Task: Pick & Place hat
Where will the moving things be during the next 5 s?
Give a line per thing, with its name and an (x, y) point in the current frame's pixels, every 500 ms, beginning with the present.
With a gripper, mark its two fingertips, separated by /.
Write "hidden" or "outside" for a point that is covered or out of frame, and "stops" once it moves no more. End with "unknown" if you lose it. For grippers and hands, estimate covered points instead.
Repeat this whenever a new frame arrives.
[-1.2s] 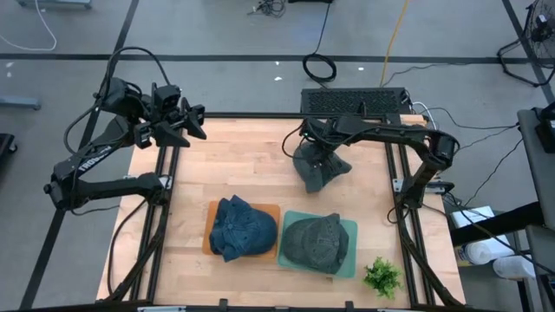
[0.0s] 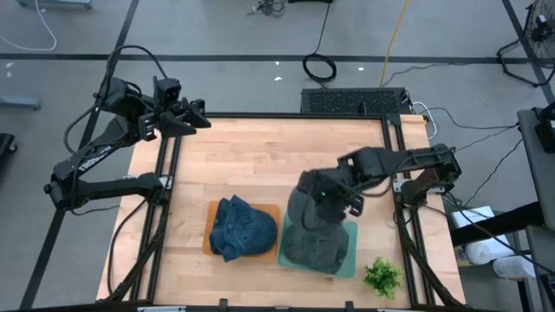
dark grey cap: (315, 212) (316, 225) (317, 237) (318, 250) stops
robot's left gripper: (210, 126)/(196, 131) (212, 121)/(198, 126) (212, 121)/(198, 126) (211, 123)/(197, 128) (211, 125)/(197, 129) (211, 125)/(197, 130) (210, 125)/(196, 133) (194, 129)/(184, 142) (190, 145)/(183, 159) (201, 167)/(192, 180) (209, 182)/(201, 196)
robot's right gripper: (319, 204)/(319, 204) (312, 220)/(312, 220) (304, 232)/(304, 232) (316, 245)/(316, 245) (311, 241)/(310, 241) (319, 242)/(310, 233) (307, 224)/(302, 208) (317, 201)/(315, 184) (341, 185)/(338, 170) (355, 184)/(352, 170) (359, 183)/(357, 170)

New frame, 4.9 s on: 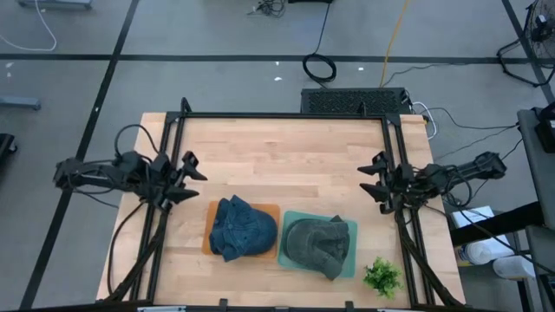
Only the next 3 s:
robot's left gripper: (208, 180)/(199, 194) (209, 186)/(201, 200) (214, 194)/(206, 207) (209, 194)/(201, 206) (213, 203)/(205, 215) stops
robot's right gripper: (359, 184)/(357, 170) (361, 183)/(359, 170) (355, 186)/(354, 173) (351, 182)/(352, 170) stops

